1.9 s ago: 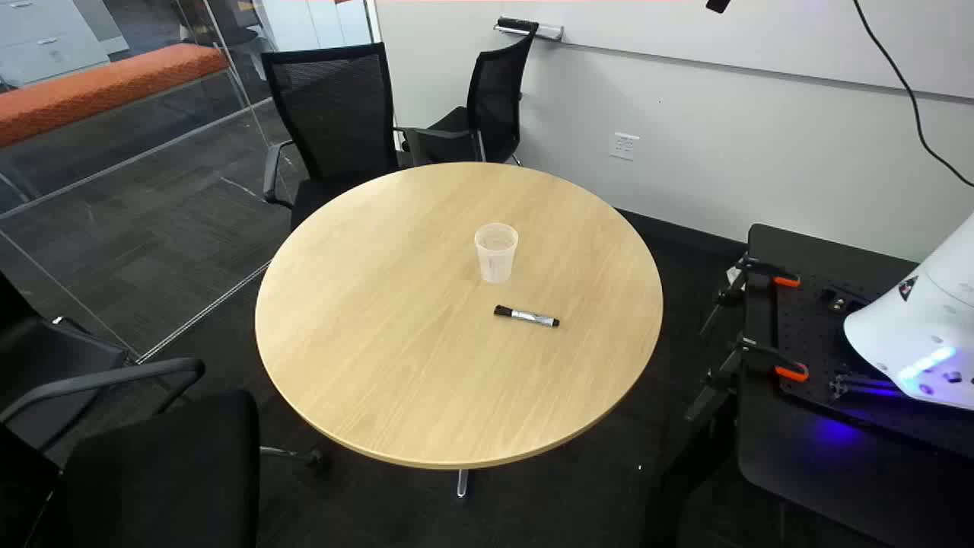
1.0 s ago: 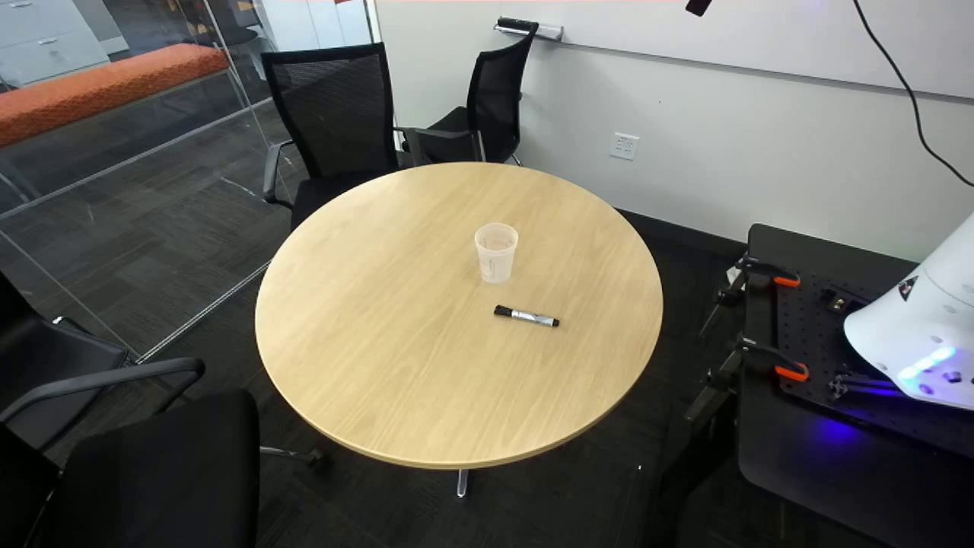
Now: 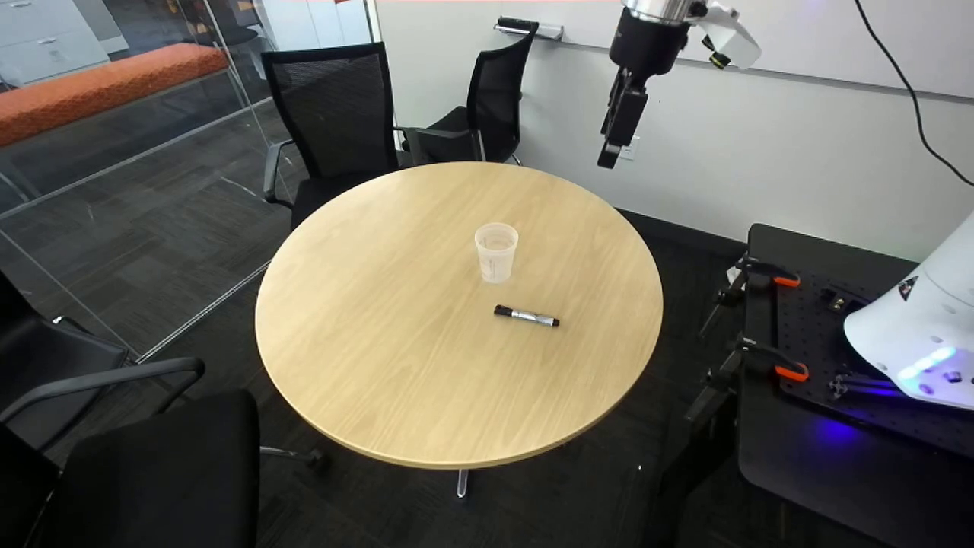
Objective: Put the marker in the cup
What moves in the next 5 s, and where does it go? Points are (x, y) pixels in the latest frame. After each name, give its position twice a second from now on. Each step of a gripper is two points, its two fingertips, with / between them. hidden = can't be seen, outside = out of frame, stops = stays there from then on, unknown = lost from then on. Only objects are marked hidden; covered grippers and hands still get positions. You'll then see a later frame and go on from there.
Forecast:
gripper: (605, 132)/(604, 162) (589, 185)/(587, 217) (582, 198)/(581, 230) (574, 213)/(572, 245) (564, 250)/(562, 283) (551, 274)/(549, 306) (536, 286)/(532, 317) (525, 295)/(521, 326) (519, 306)/(517, 322) stops

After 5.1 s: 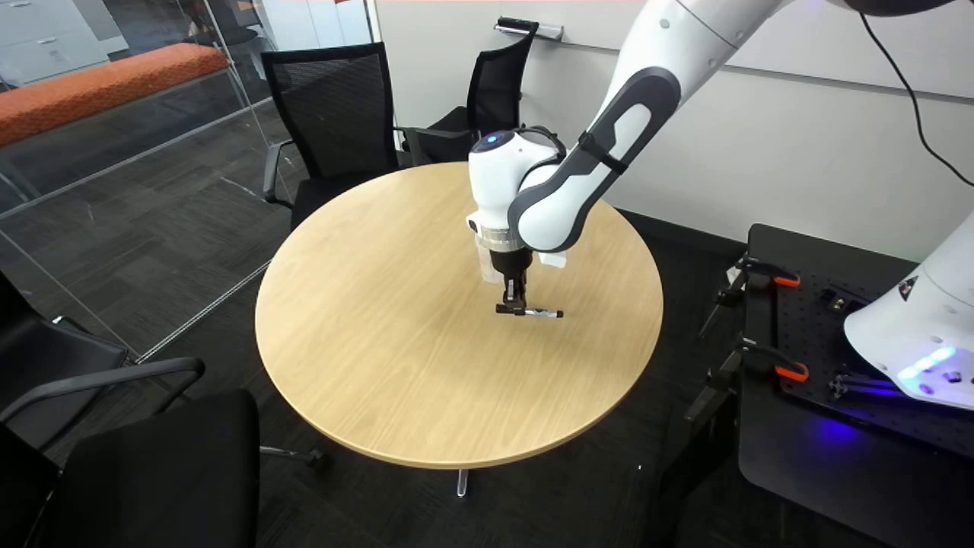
black and white marker: (530, 311) (521, 278) (524, 235) (526, 217) (516, 203) (507, 189) (499, 180) (498, 184) (496, 197) (492, 210) hidden
gripper: (520, 306)/(519, 312) (511, 272)/(509, 278) (516, 223)/(512, 229) (518, 209)/(514, 215) (520, 197)/(515, 203) (517, 185)/(510, 191) (512, 177)/(504, 180) (506, 184)/(498, 187) (502, 197)/(494, 199) (494, 204)/(487, 207) (492, 222)/(485, 225)

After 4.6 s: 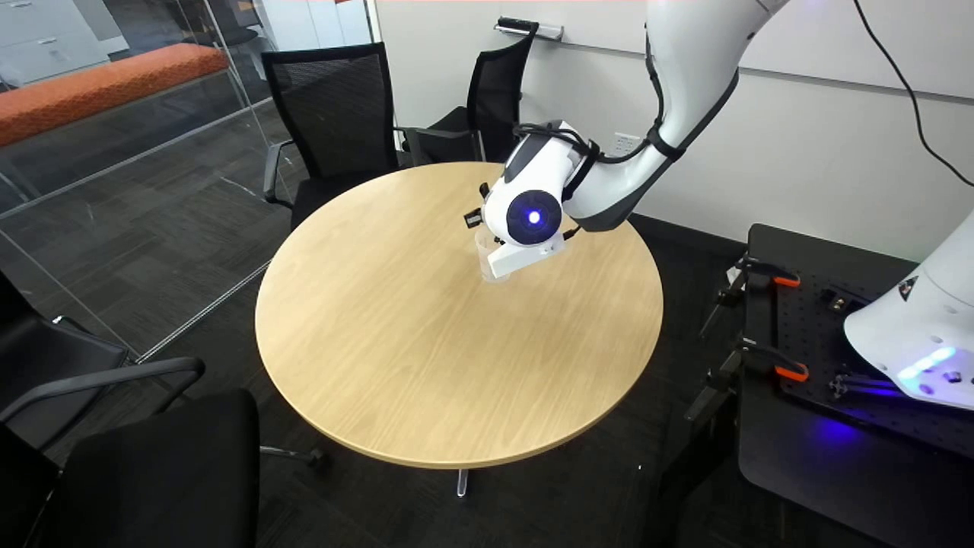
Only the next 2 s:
black and white marker: (492, 213) hidden hidden hidden (498, 253)
gripper: (494, 207)/(486, 211) (492, 224)/(485, 228) (501, 219)/(476, 229) (505, 197)/(465, 209) (507, 166)/(464, 174)

